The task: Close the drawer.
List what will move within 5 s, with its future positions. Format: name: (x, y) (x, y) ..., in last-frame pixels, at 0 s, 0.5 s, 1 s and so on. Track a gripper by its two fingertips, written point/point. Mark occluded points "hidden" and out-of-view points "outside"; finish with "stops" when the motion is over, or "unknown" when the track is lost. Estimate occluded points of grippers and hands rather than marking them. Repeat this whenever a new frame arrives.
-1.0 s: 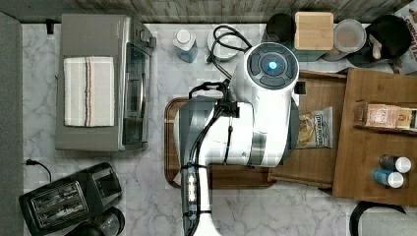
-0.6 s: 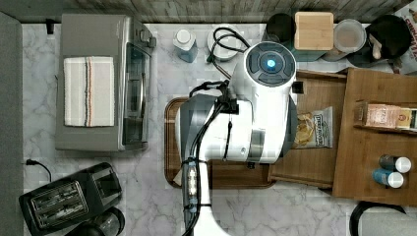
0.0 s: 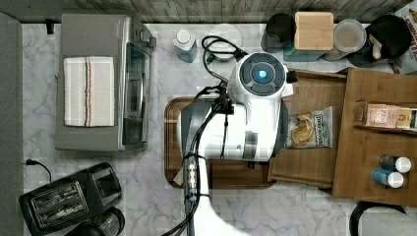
wooden drawer with black knobs: (309, 127) (309, 127) (309, 127) (309, 127) (310, 127) (315, 128) (337, 129) (359, 131) (371, 132) stops
robot gripper: (257, 100)/(257, 104) (249, 99)/(250, 103) (242, 102)/(244, 106) (247, 112)/(249, 115) (259, 115)/(261, 119) (273, 118)/(275, 122) (295, 120)/(297, 124) (317, 122)/(319, 125) (330, 124)/(332, 127) stops

